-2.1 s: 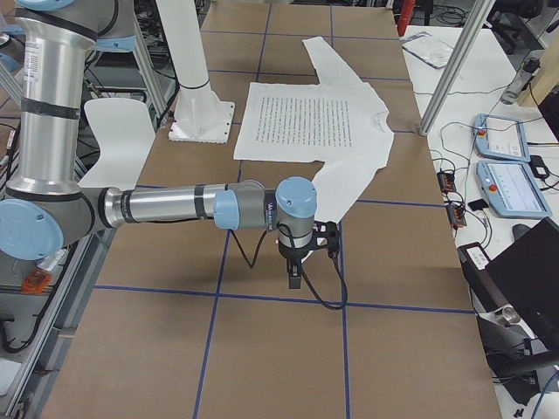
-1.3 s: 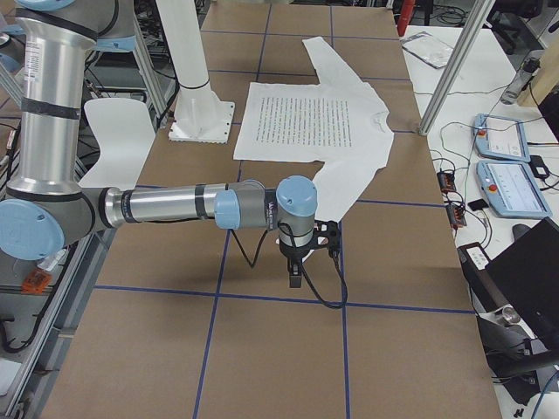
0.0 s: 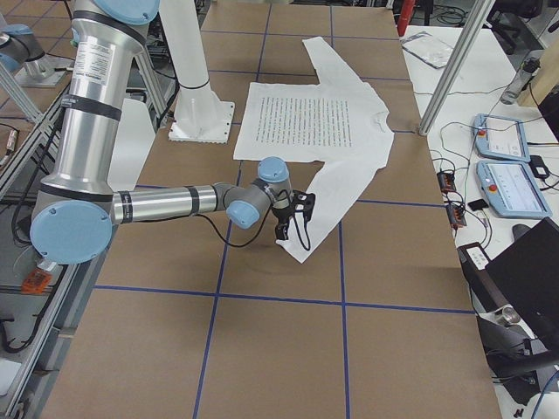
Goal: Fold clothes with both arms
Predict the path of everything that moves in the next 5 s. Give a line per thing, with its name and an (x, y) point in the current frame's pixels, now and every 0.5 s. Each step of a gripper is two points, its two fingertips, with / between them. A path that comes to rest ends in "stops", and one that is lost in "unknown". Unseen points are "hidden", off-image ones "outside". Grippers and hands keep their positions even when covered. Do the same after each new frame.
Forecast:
white long-sleeved printed shirt: (321, 134) (321, 134) (321, 134) (321, 134) (321, 133) (321, 132) (321, 130) (321, 126) (319, 123) stops
robot's right gripper: (293, 217)/(286, 238) (290, 231)/(284, 250) (290, 233)/(284, 249) (289, 236)/(284, 250) (288, 239)/(284, 249) (289, 235)/(289, 236) (313, 205)/(313, 205) (348, 150)/(348, 150) (362, 104)/(362, 105) (349, 87)/(349, 87) (336, 82)/(336, 83)

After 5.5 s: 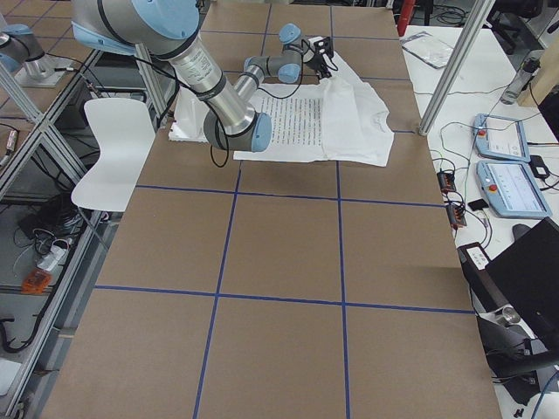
robot's left gripper: outside outside outside outside outside outside outside outside outside outside (333, 6)/(327, 14)
robot's right gripper: (330, 77)/(330, 77) (321, 77)/(321, 77) (315, 74)/(316, 81) (315, 74)/(317, 88) (322, 88)/(322, 102) (328, 88)/(326, 103) (327, 83)/(325, 98) (328, 71)/(325, 86) (340, 69)/(338, 82) (355, 85)/(355, 99) (362, 117)/(366, 133)

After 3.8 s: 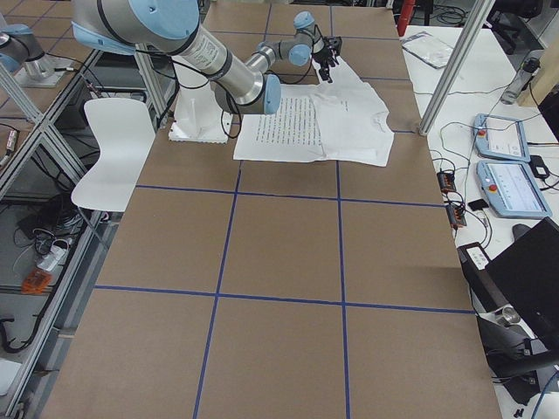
robot's left gripper: outside outside outside/(327, 3) (329, 23)/(324, 31) (311, 59)/(311, 68) (310, 81)/(313, 91) (316, 88)/(320, 100) (320, 90)/(325, 102) (326, 86)/(331, 99) (332, 77)/(335, 90) (340, 64)/(342, 78)
robot's right gripper: (334, 68)/(331, 82) (349, 76)/(348, 89) (360, 102)/(362, 117) (362, 137)/(368, 155) (356, 168)/(365, 189) (354, 175)/(363, 196) stops

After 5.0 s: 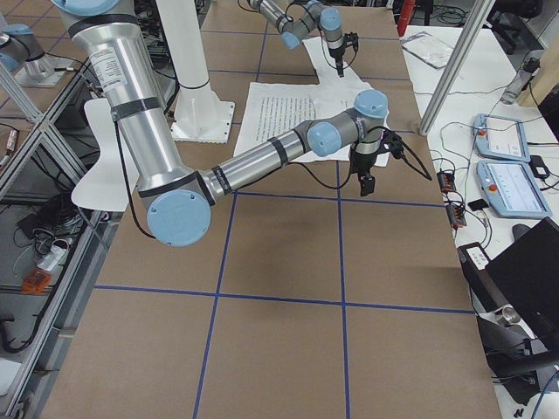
robot's left gripper: (341, 63)/(342, 76) (346, 41)/(342, 52) (341, 25)/(334, 33) (326, 22)/(320, 29) (318, 29)/(316, 34) (310, 38)/(308, 43) (308, 41)/(305, 46) (307, 42)/(305, 46) (306, 43)/(306, 44) (308, 42)/(308, 42) (324, 47)/(324, 47)
robot's right gripper: (354, 174)/(363, 195) (352, 176)/(361, 197) (337, 199)/(345, 221) (326, 228)/(335, 253) (325, 230)/(334, 256) stops

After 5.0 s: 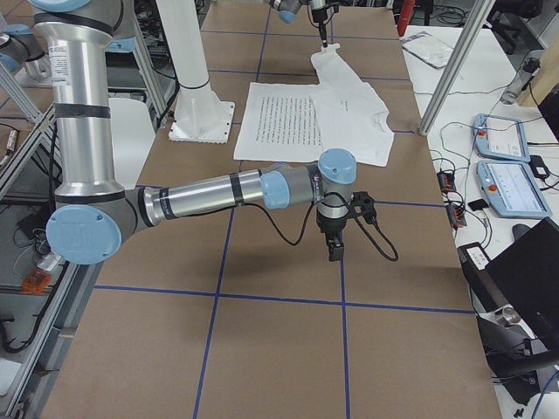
robot's left gripper: (326, 49)/(326, 49) (337, 70)/(337, 70) (337, 81)/(337, 81) (335, 88)/(335, 88) (318, 106)/(318, 106) (309, 117)/(310, 119) (309, 112)/(308, 117) (317, 94)/(313, 101) (327, 66)/(321, 73) (331, 54)/(322, 61) (331, 53)/(323, 60)
robot's right gripper: (324, 233)/(332, 259) (324, 232)/(332, 258) (324, 232)/(332, 258) (324, 232)/(332, 258) (323, 233)/(331, 259) (323, 234)/(331, 260) (328, 222)/(334, 248) (341, 183)/(344, 204) (336, 150)/(337, 167) (335, 131)/(335, 144) (341, 126)/(339, 138)

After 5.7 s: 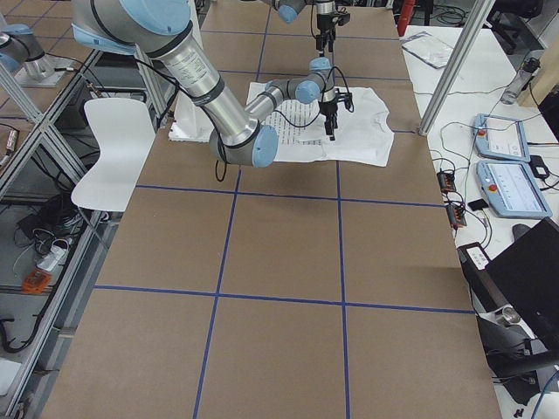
robot's left gripper: (331, 53)/(322, 60) (330, 54)/(322, 60) (330, 54)/(322, 60) (330, 54)/(322, 61) (330, 54)/(322, 60) (325, 51)/(317, 58) (308, 49)/(302, 56) (287, 61)/(282, 68) (267, 73)/(264, 81) (257, 79)/(255, 87) (256, 80)/(255, 88)
robot's right gripper: (335, 129)/(333, 141) (333, 135)/(331, 145) (325, 143)/(327, 150) (324, 154)/(328, 160) (330, 138)/(334, 149) (316, 128)/(318, 143) (291, 128)/(288, 143) (264, 129)/(261, 145) (255, 129)/(251, 145) stops

